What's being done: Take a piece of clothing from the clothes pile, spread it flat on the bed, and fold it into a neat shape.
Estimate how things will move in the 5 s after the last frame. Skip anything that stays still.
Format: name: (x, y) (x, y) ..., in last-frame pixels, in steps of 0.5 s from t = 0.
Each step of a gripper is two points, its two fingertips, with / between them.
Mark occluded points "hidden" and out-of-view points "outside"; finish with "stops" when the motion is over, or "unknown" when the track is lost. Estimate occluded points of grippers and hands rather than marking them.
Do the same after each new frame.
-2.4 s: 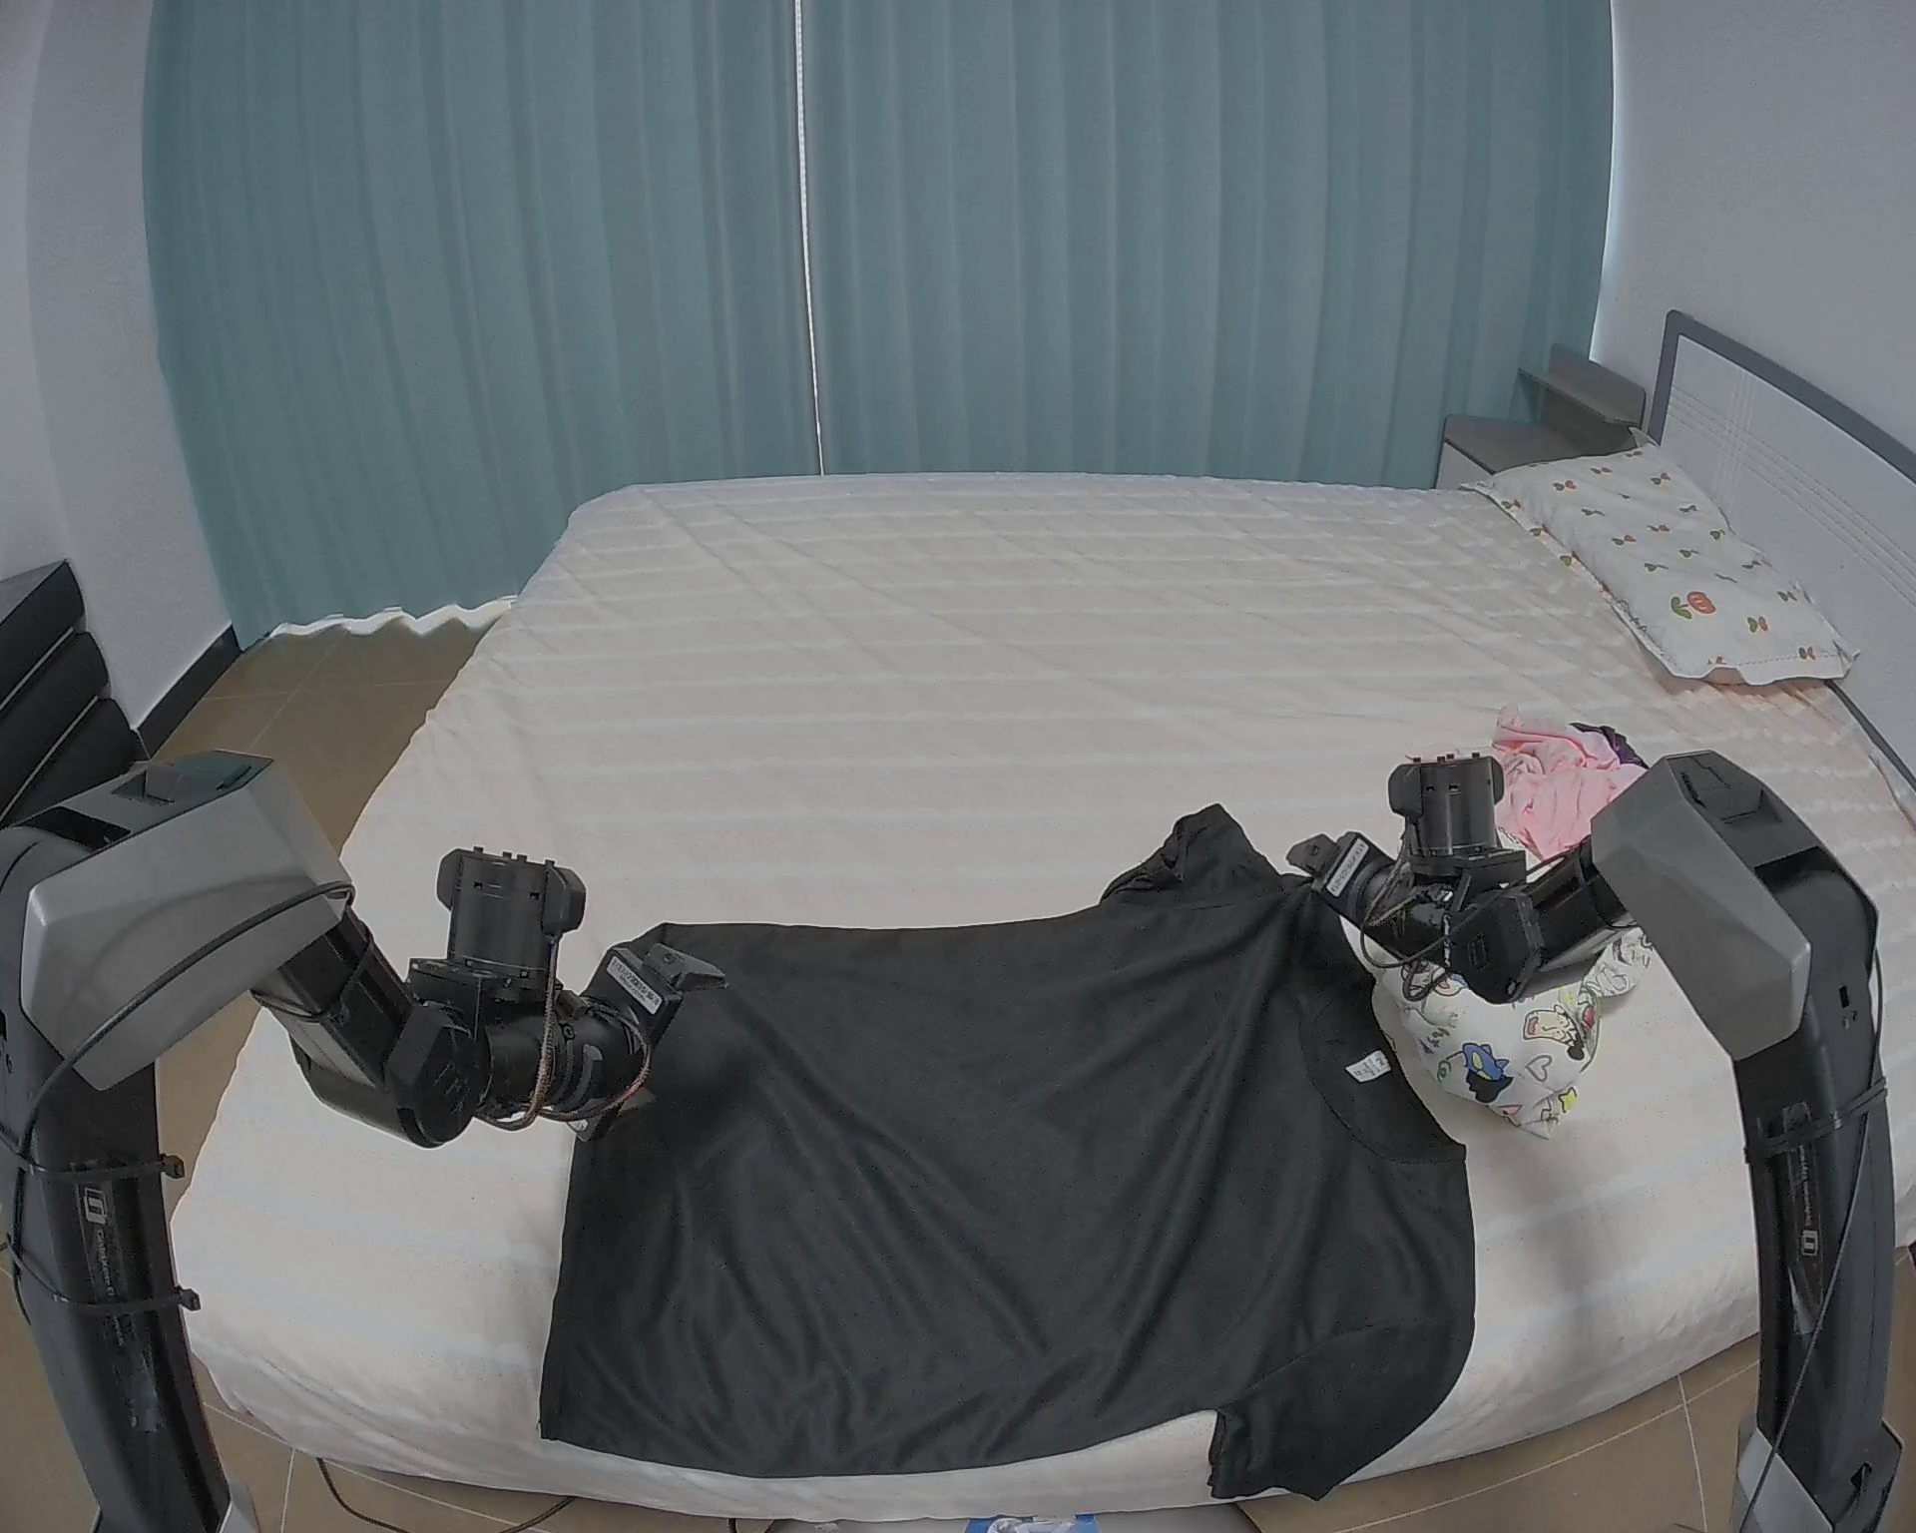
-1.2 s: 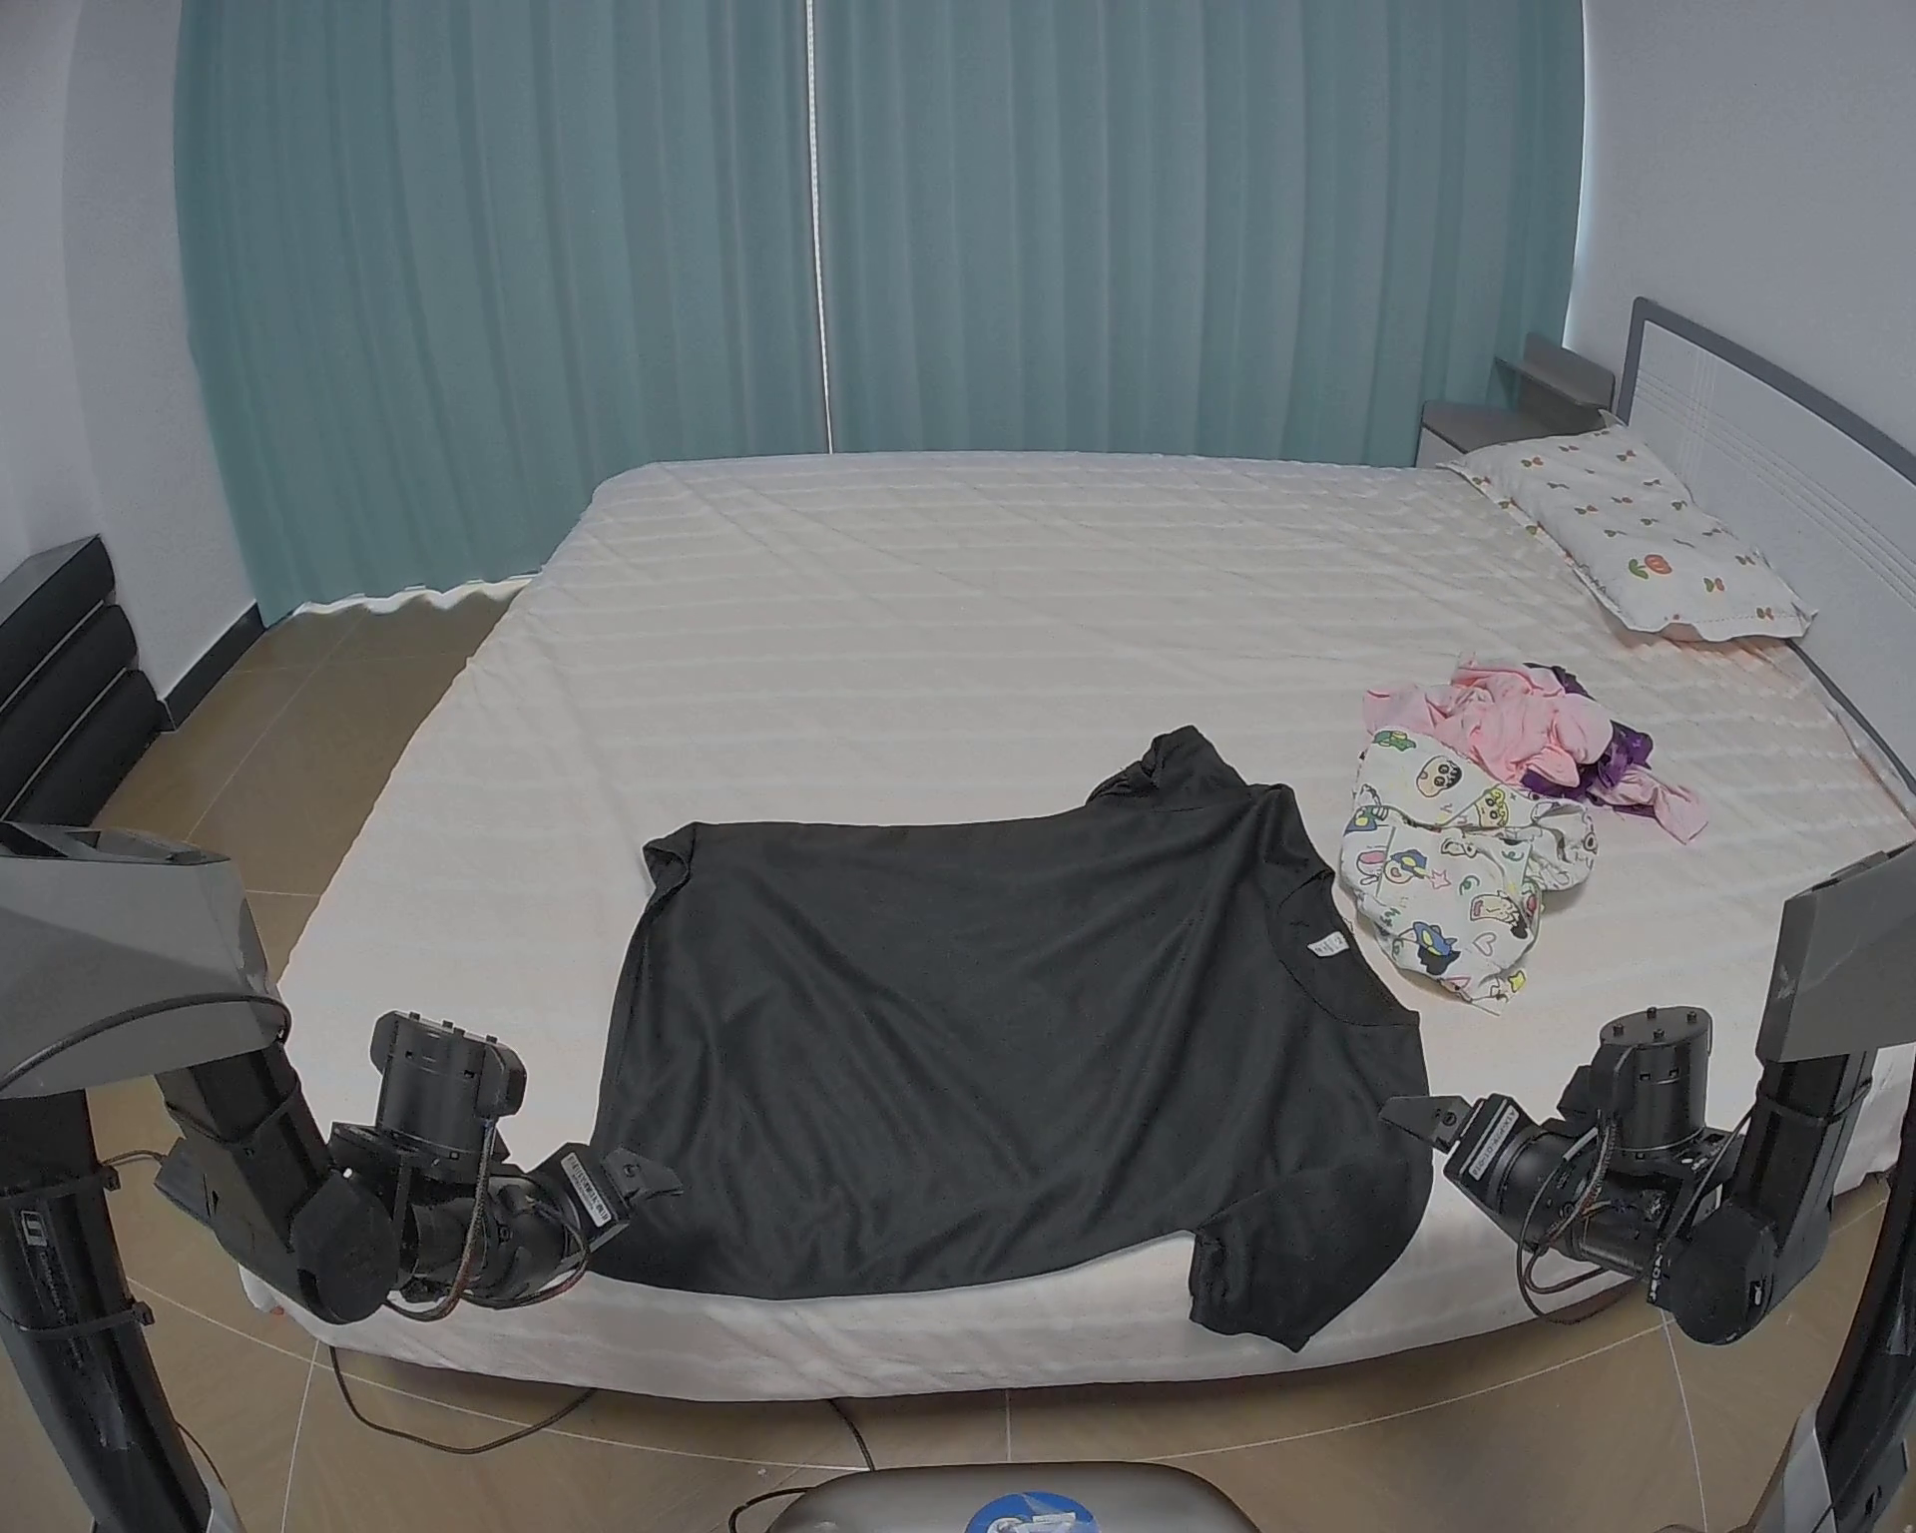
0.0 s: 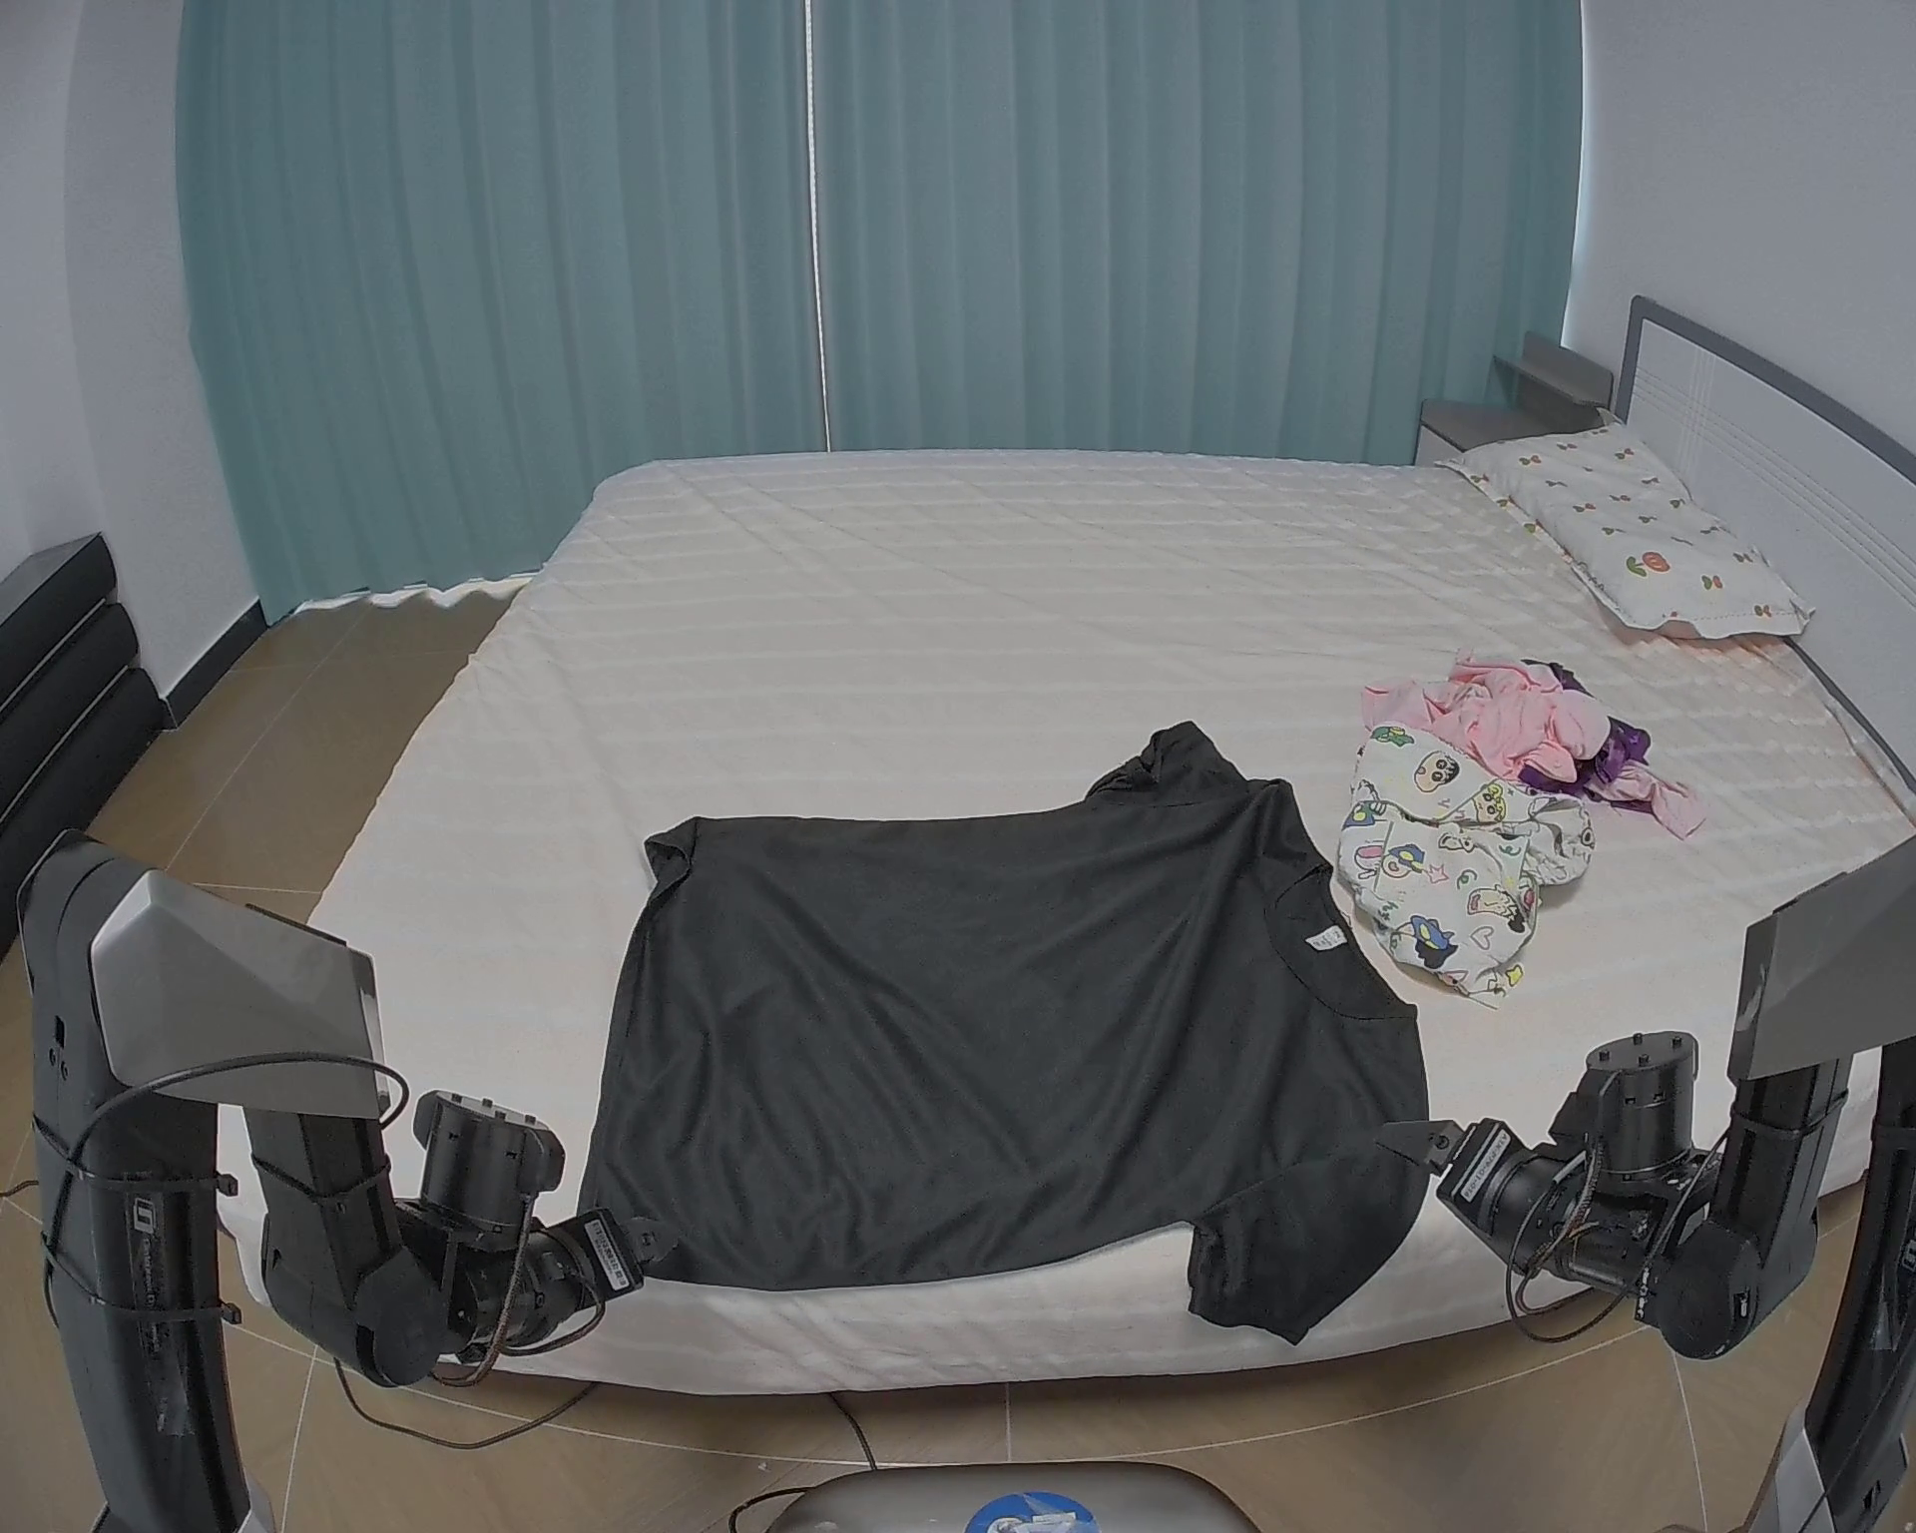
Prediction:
robot's left gripper: (555, 1282)/(670, 1238) (577, 1266)/(694, 1224) (609, 1249)/(616, 1247) (580, 1233)/(586, 1230) (551, 1256)/(647, 1203) (555, 1239)/(664, 1197) (600, 1227)/(646, 1211) (603, 1190)/(608, 1186) (587, 1135)/(591, 1130) (576, 1119)/(580, 1114) (571, 1108)/(574, 1102)
robot's right gripper: (1387, 1126)/(1462, 1200) (1384, 1126)/(1458, 1199) (1385, 1131)/(1459, 1203) (1389, 1137)/(1463, 1210) (1387, 1144)/(1461, 1215) (1386, 1135)/(1460, 1207) (1382, 1131)/(1456, 1203) (1388, 1139)/(1462, 1209) (1386, 1109)/(1461, 1173) (1400, 1084)/(1410, 1091) (1356, 966)/(1374, 975)

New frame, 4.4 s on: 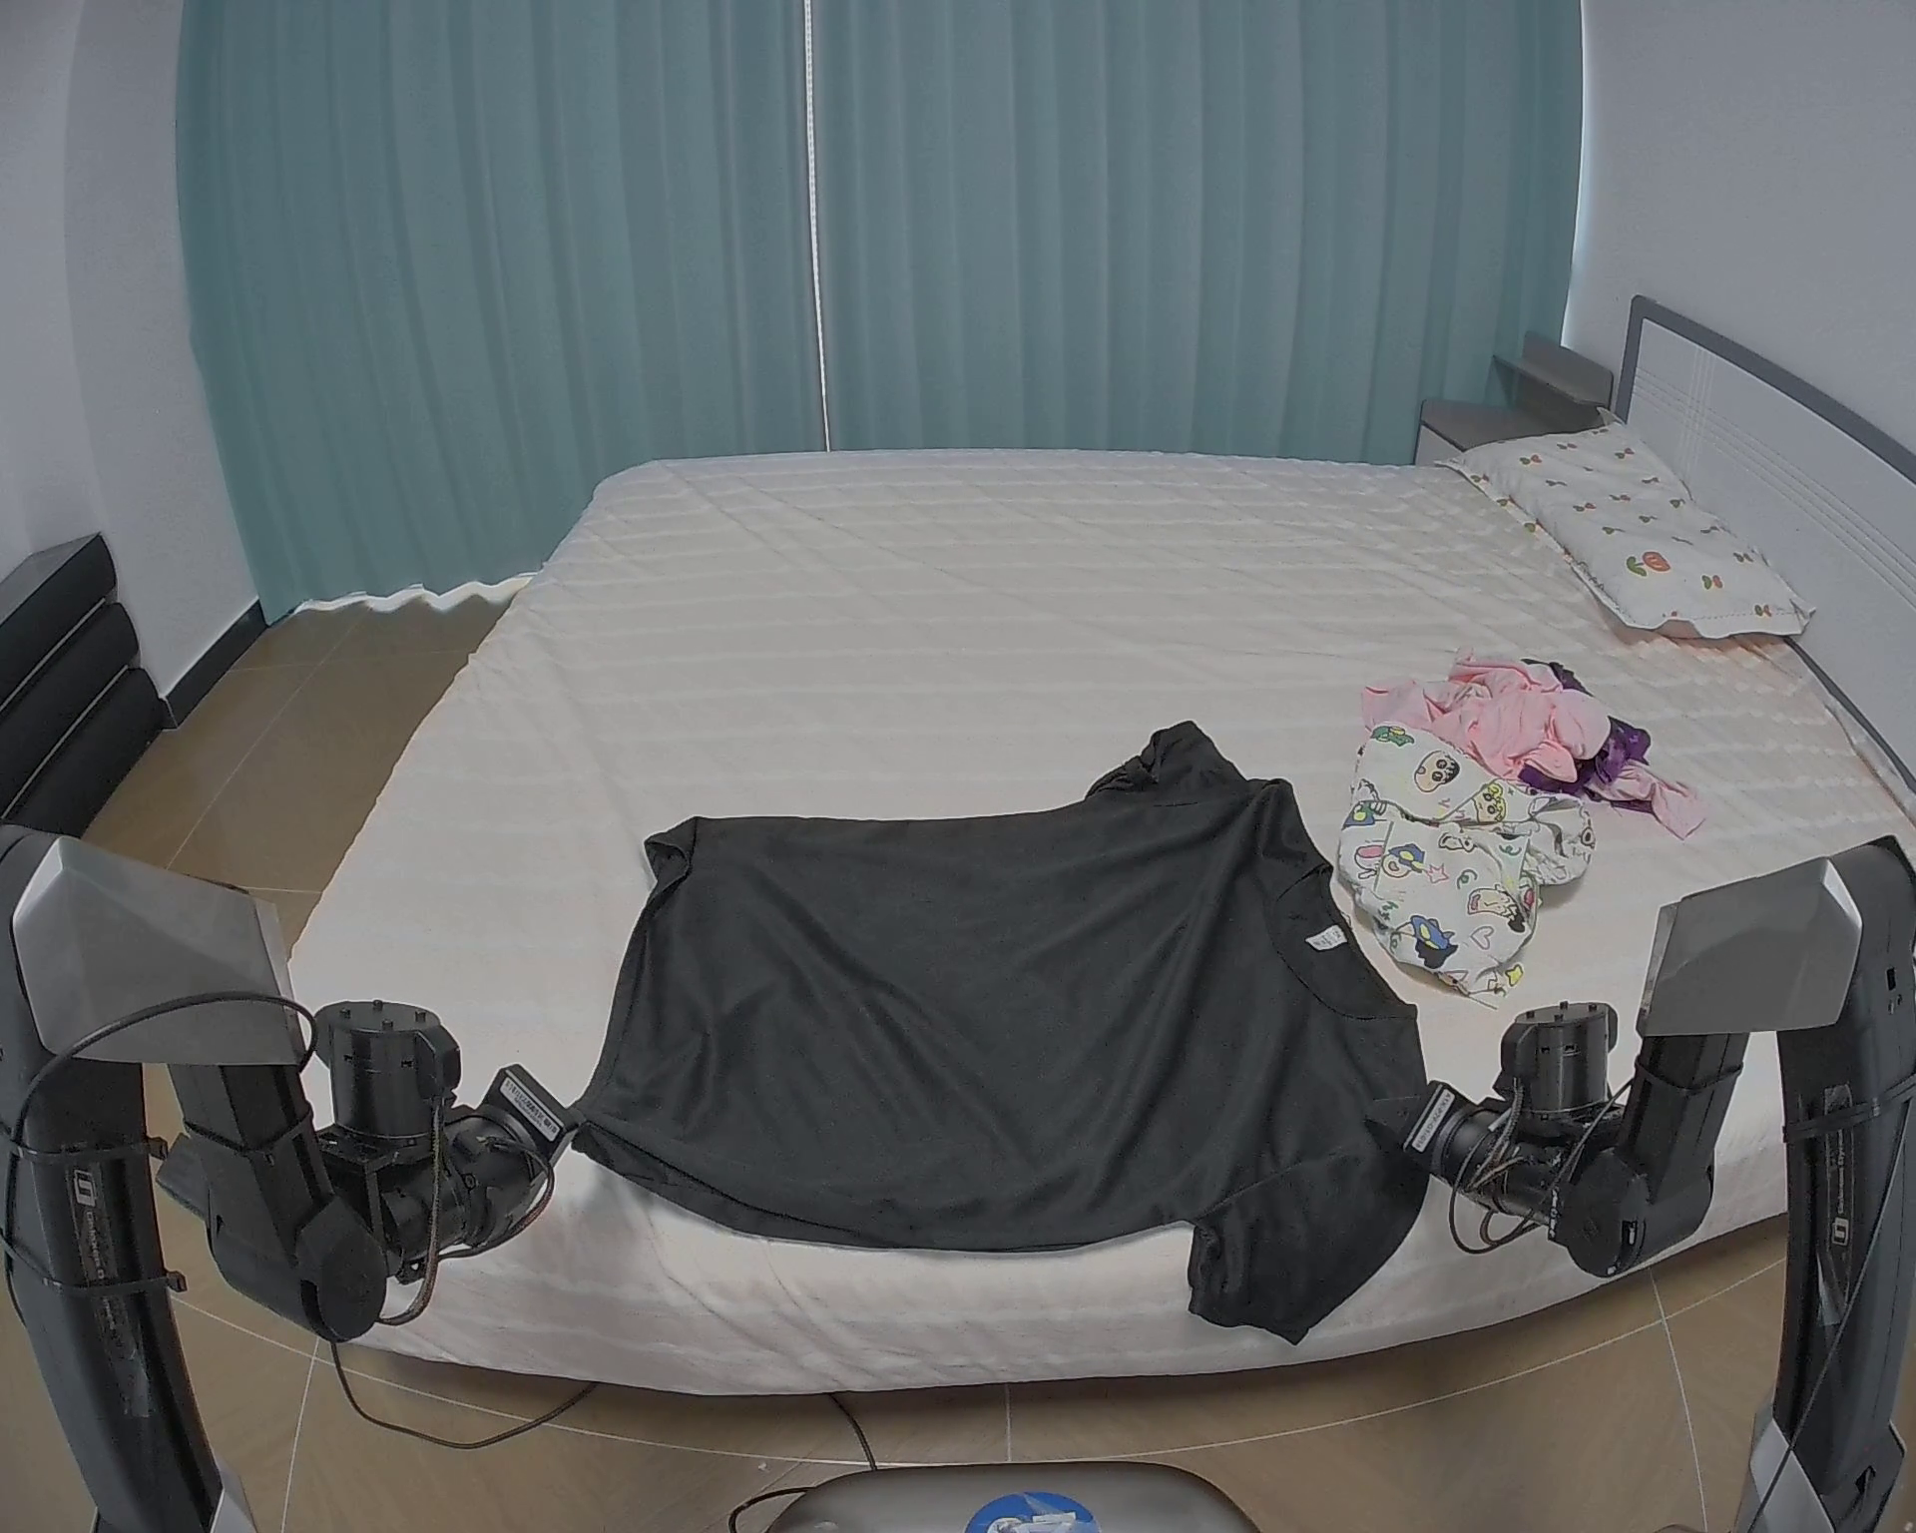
robot's left gripper: (577, 1122)/(580, 1116) (571, 1110)/(575, 1104) (571, 1102)/(574, 1097) (572, 1104)/(575, 1099) (573, 1105)/(577, 1099) (574, 1104)/(577, 1098) (573, 1103)/(576, 1098) (574, 1105)/(577, 1099) (578, 1161)/(583, 1156) (556, 1225)/(562, 1222) (521, 1182)/(527, 1179)
robot's right gripper: (1387, 1100)/(1421, 1124) (1370, 983)/(1375, 986) (1368, 980)/(1452, 1022) (1383, 1151)/(1469, 1183) (1351, 1237)/(1442, 1248) (1333, 1214)/(1421, 1225) (1329, 1204)/(1403, 1214) (1402, 1237)/(1406, 1238) (1450, 1279)/(1455, 1281) (1459, 1343)/(1464, 1344) (1443, 1368)/(1448, 1368)

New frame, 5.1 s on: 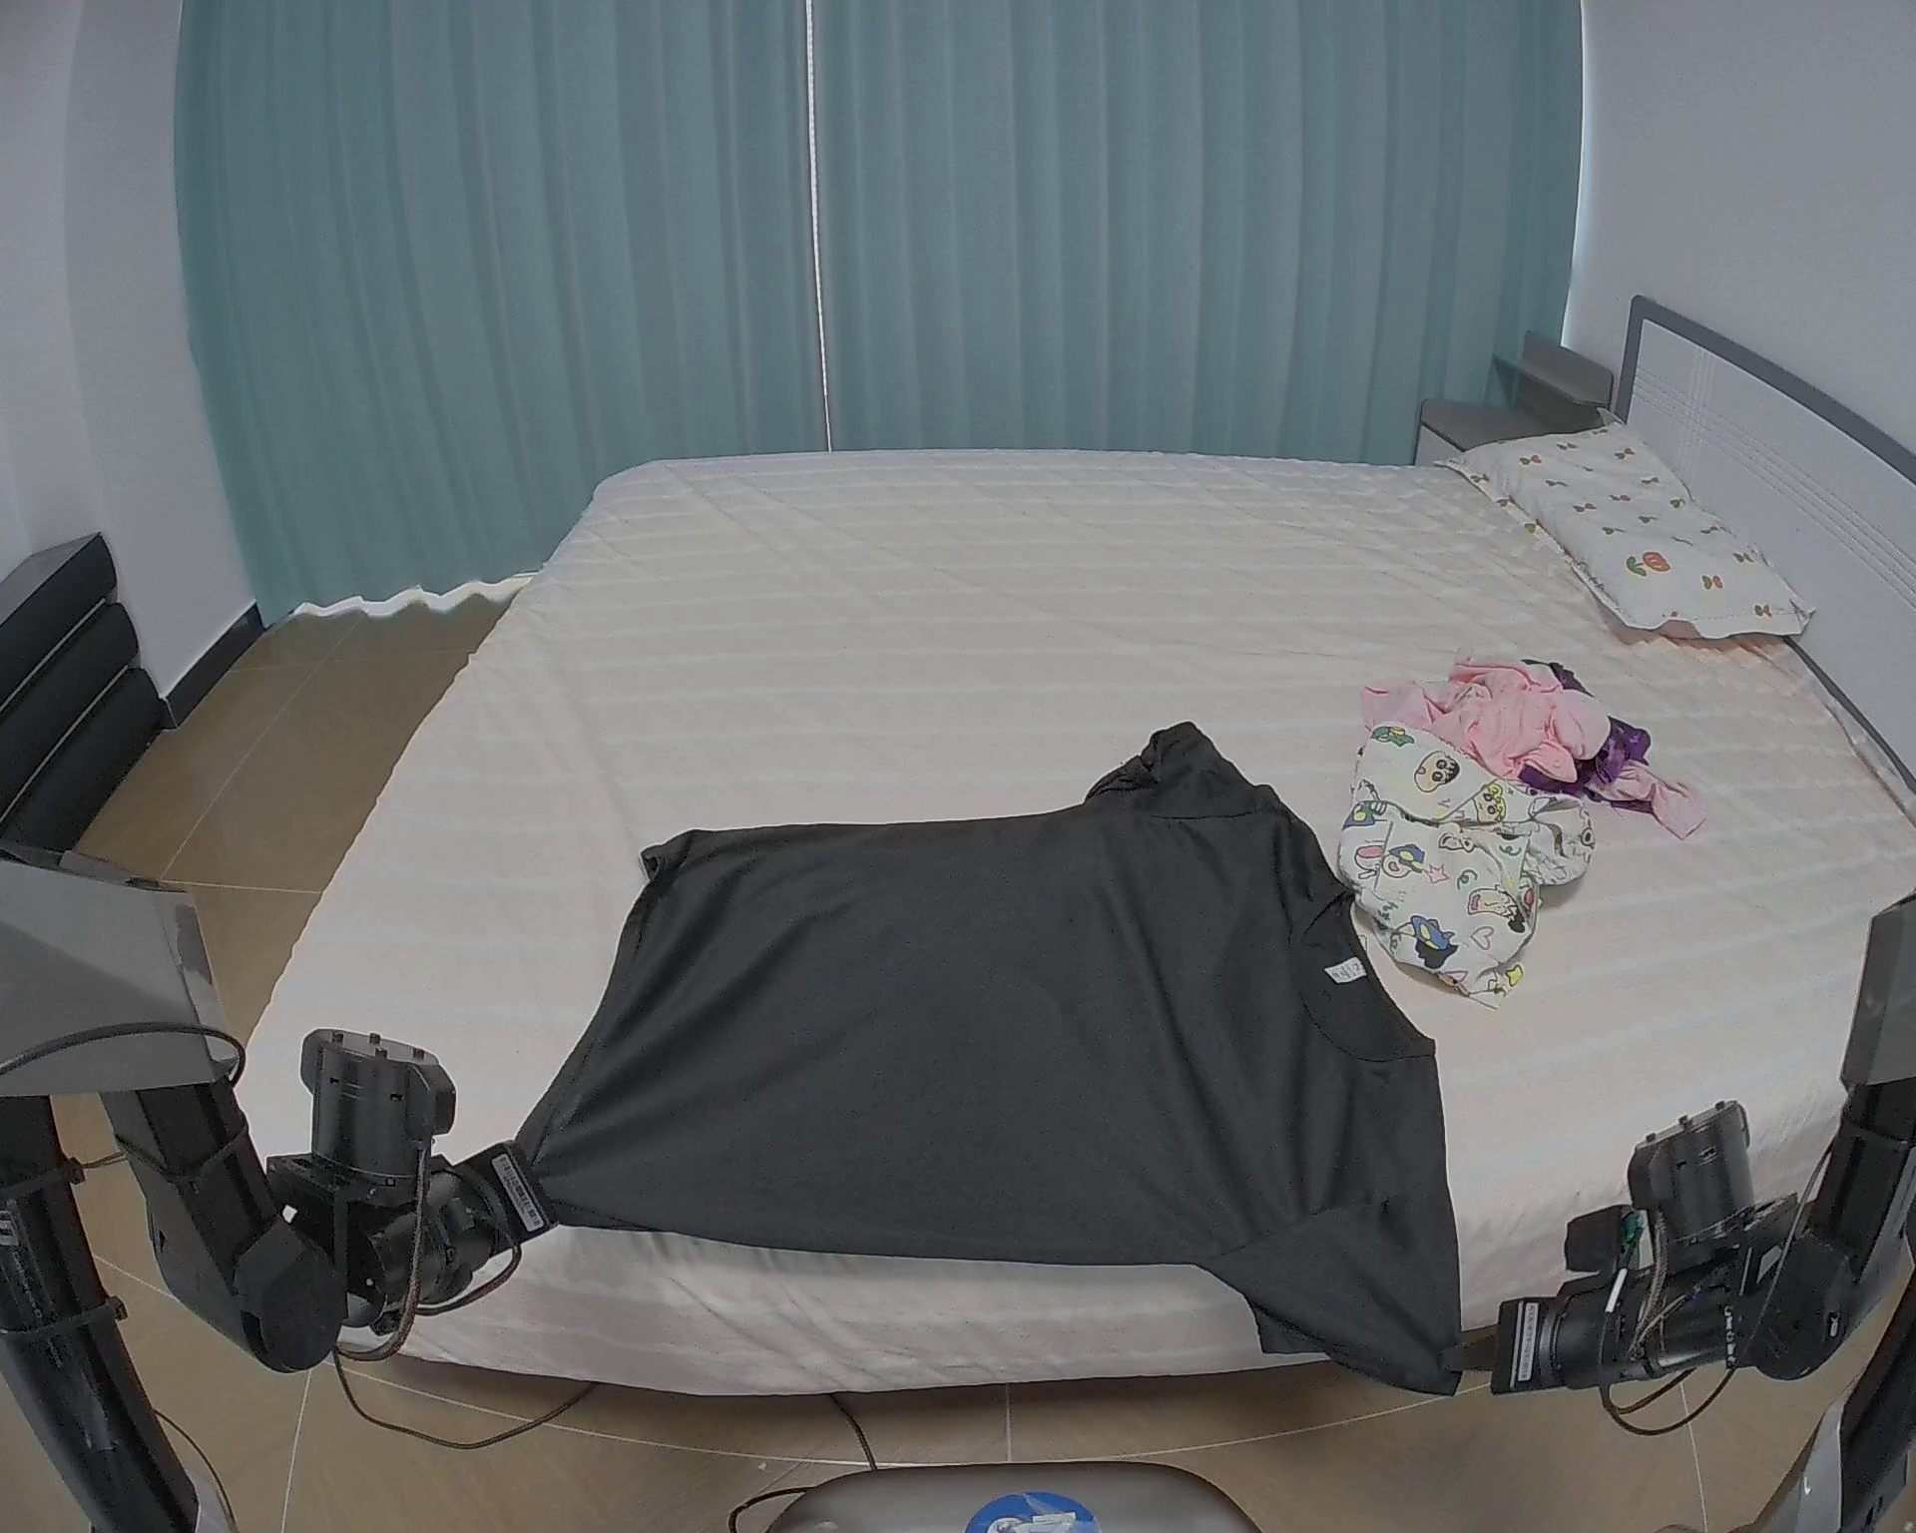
black T-shirt: (1030, 1045) (1032, 1050) (1034, 1054) (1036, 1055) (1036, 1061) stops
robot's left gripper: (517, 1199)/(523, 1196) (518, 1158)/(523, 1154) (535, 1261)/(542, 1259) (565, 1223)/(571, 1220) (552, 1197)/(559, 1193) (535, 1140)/(542, 1136) (522, 1162)/(529, 1158) (542, 1162)/(549, 1158) (552, 1163)/(558, 1158) (544, 1135)/(550, 1129) (533, 1115)/(539, 1110)
robot's right gripper: (1457, 1340)/(1462, 1340) (1525, 1182)/(1530, 1183) (1526, 1249)/(1531, 1249) (1526, 1207)/(1531, 1207) (1540, 1142)/(1544, 1143) (1552, 1079)/(1557, 1081) (1557, 1050)/(1561, 1052) (1541, 1031)/(1545, 1032) (1528, 1037)/(1532, 1038) (1528, 1019)/(1533, 1021) (1528, 1004)/(1533, 1006)

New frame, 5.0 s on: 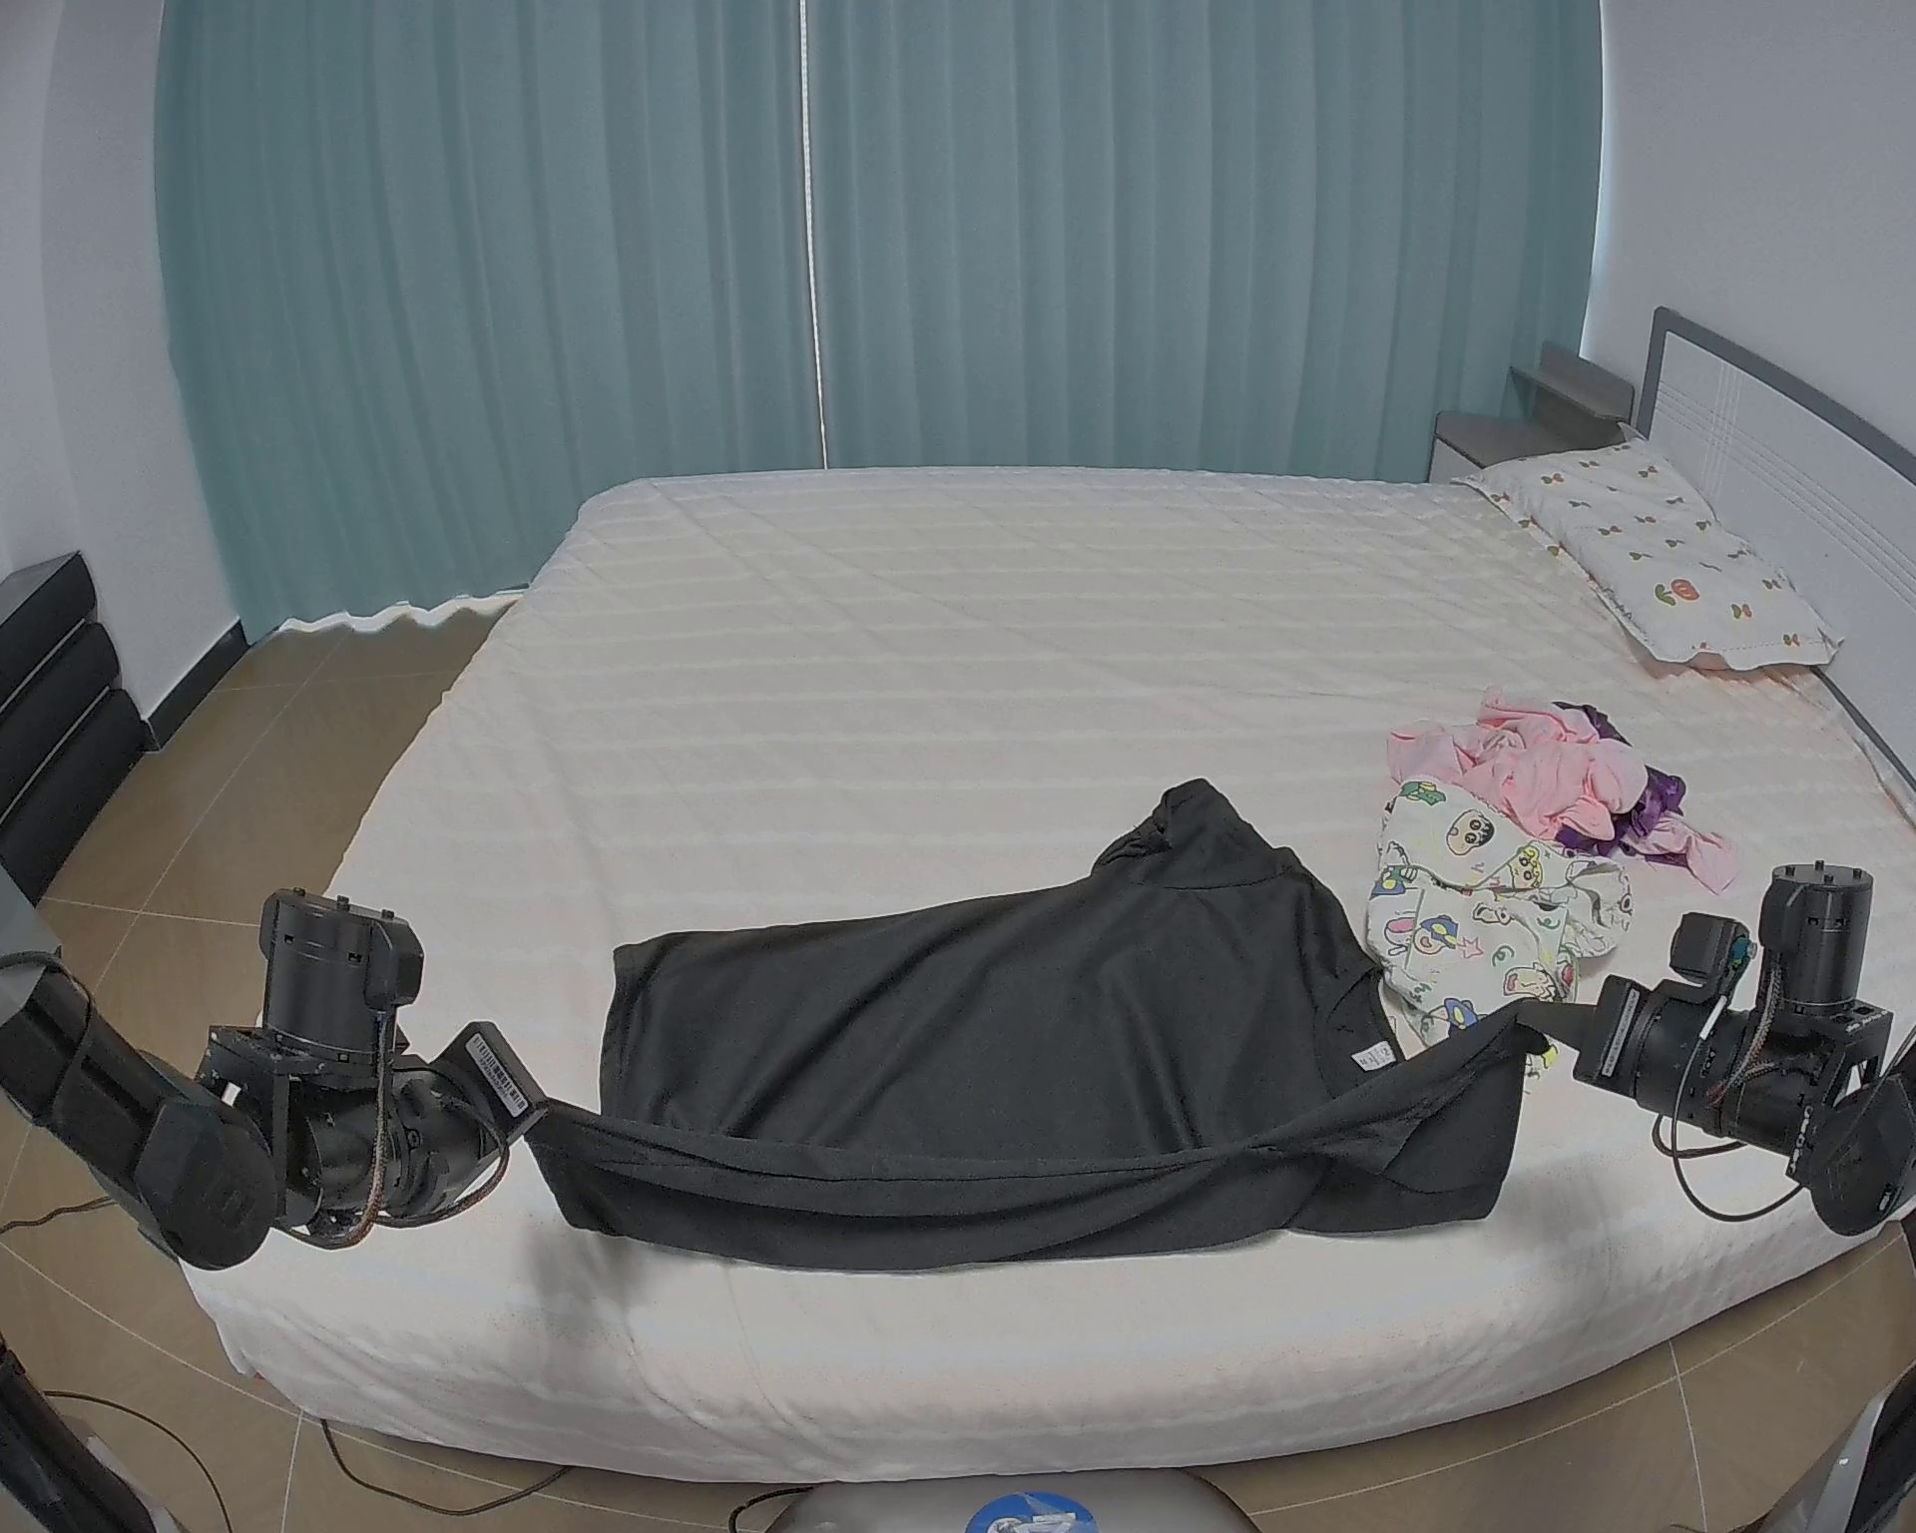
black T-shirt: (1039, 1075) (1042, 1108) (1042, 1114) (1042, 1122) (1042, 1130) (1042, 1138) (1042, 1126) stops
robot's left gripper: (533, 1115)/(539, 1110) (531, 1136)/(537, 1131) (526, 1189)/(532, 1184) (496, 1262)/(503, 1258) (485, 1362)/(492, 1360) (521, 1265)/(528, 1262) (560, 1171)/(567, 1167) (534, 1171)/(540, 1167) (550, 1139)/(556, 1135) (529, 1159)/(535, 1155) (516, 1202)/(523, 1199)
robot's right gripper: (1528, 1004)/(1533, 1006) (1515, 994)/(1520, 995) (1515, 1005)/(1520, 1007) (1566, 1148)/(1570, 1149) (1586, 1214)/(1591, 1214) (1552, 1115)/(1557, 1115) (1501, 1041)/(1506, 1043) (1455, 1025)/(1460, 1026) (1484, 999)/(1489, 1000) (1574, 1016)/(1579, 1018) (1613, 1101)/(1618, 1102)

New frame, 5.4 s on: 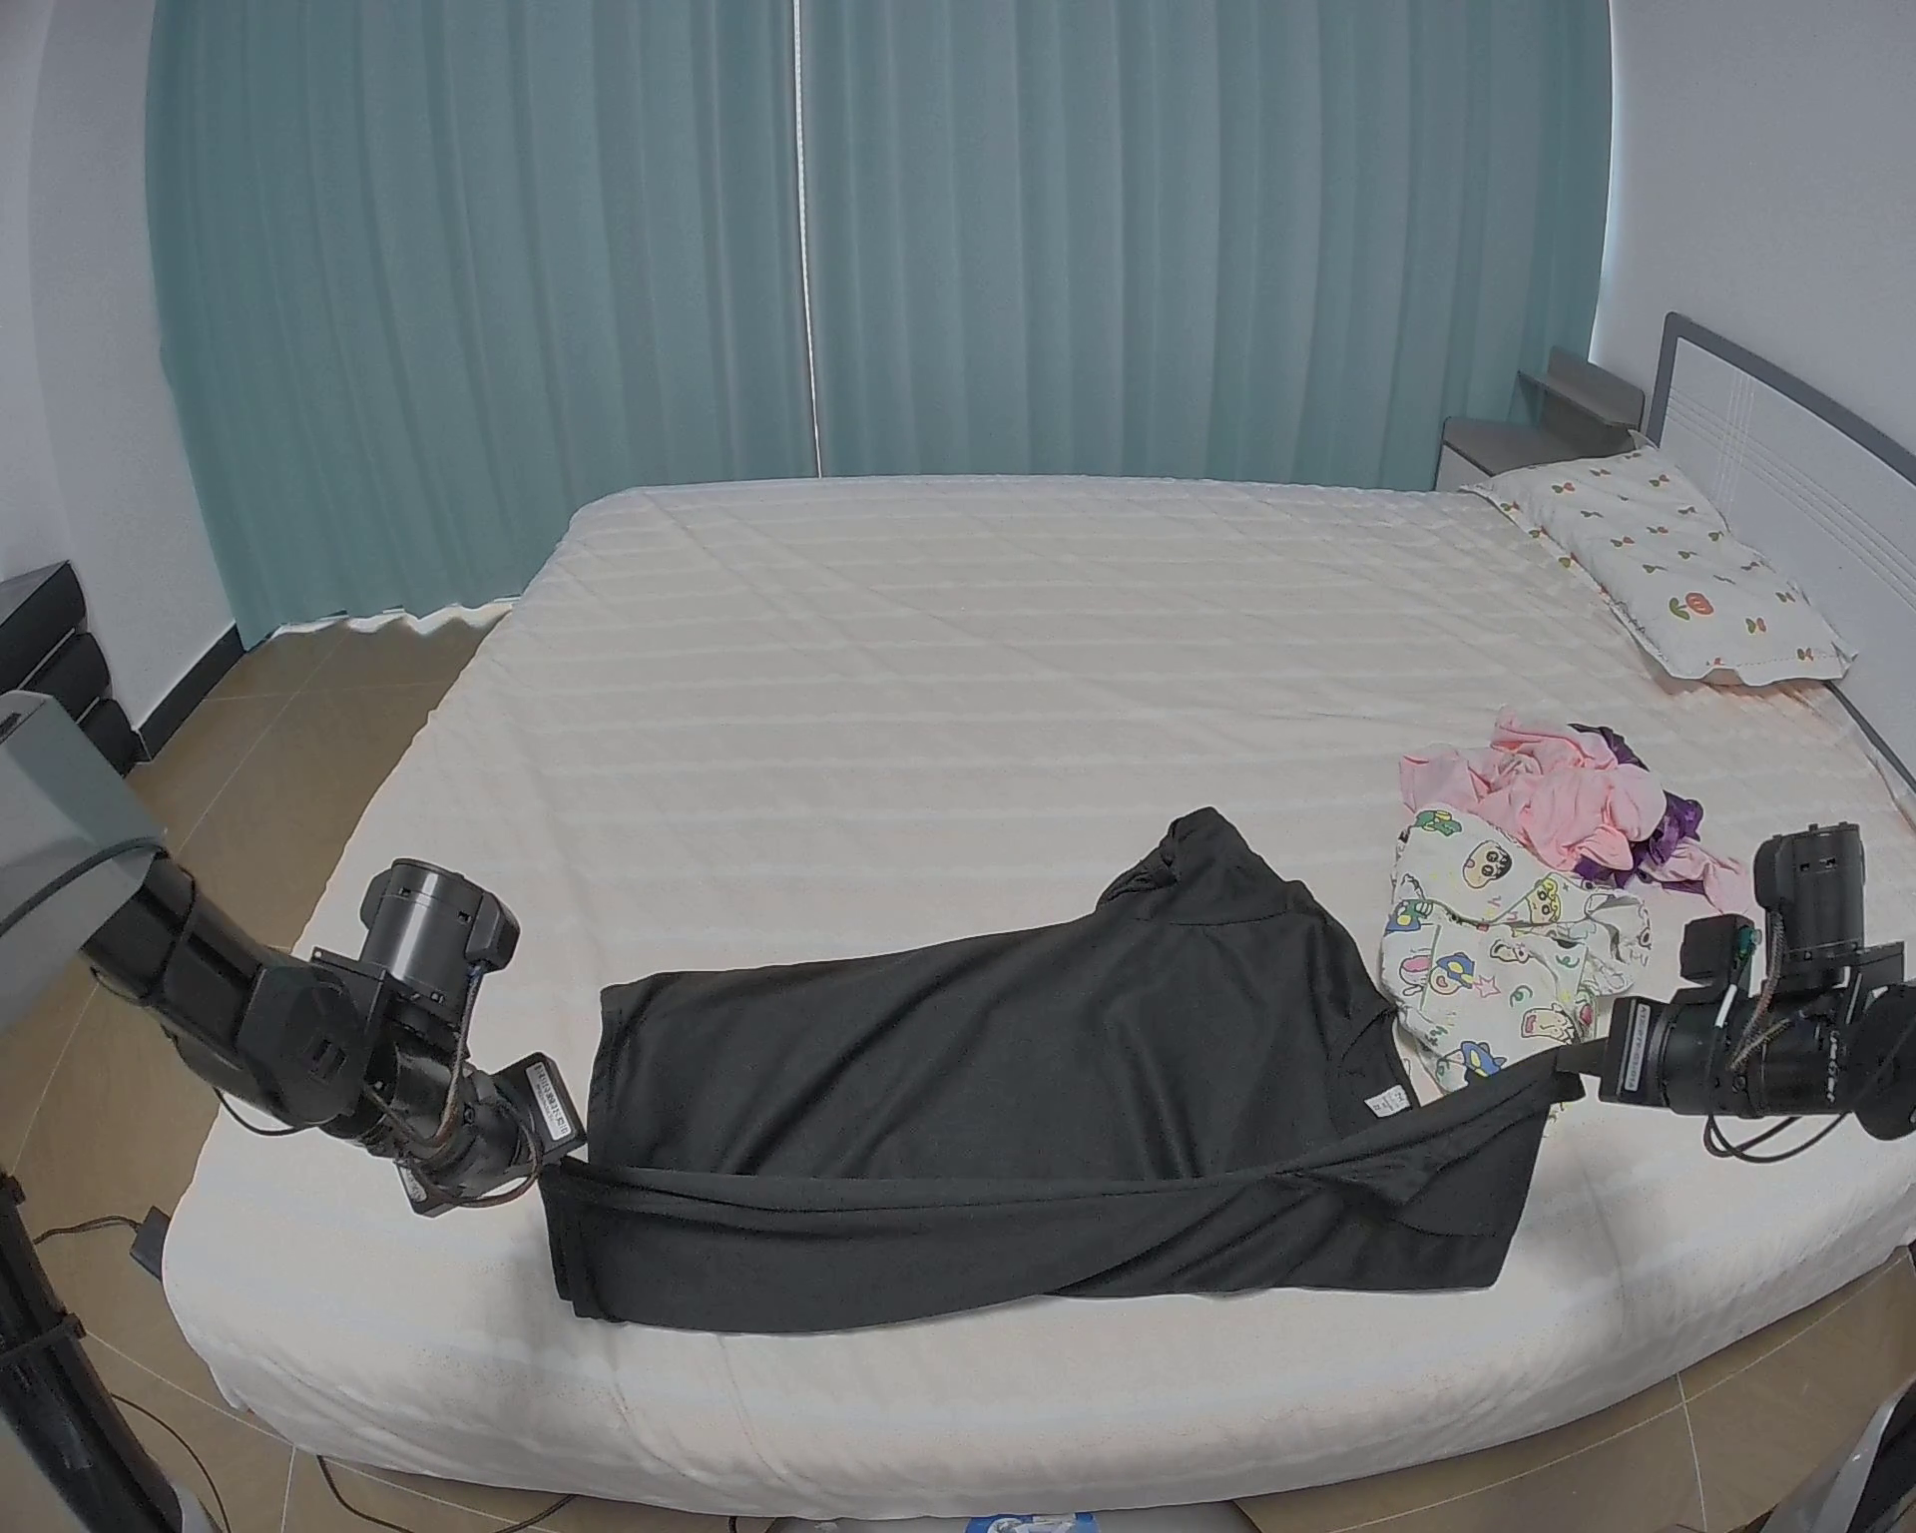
robot's left gripper: (548, 1158)/(556, 1154) (572, 1133)/(579, 1130) (590, 1137)/(597, 1134) (594, 1149)/(600, 1146) (613, 1159)/(619, 1155) (545, 1171)/(650, 1092) (547, 1168)/(639, 1074) stops
robot's right gripper: (1559, 1042)/(1564, 1044) (1474, 999)/(1480, 1000) (1451, 1055)/(1456, 1056) (1436, 1187)/(1506, 1194) (1405, 1109)/(1500, 1148) (1379, 1098)/(1461, 1153) (1373, 1085)/(1450, 1142) (1364, 1081)/(1440, 1136) (1353, 1103)/(1433, 1155) (1384, 1114)/(1393, 1120) (1410, 1081)/(1416, 1085)

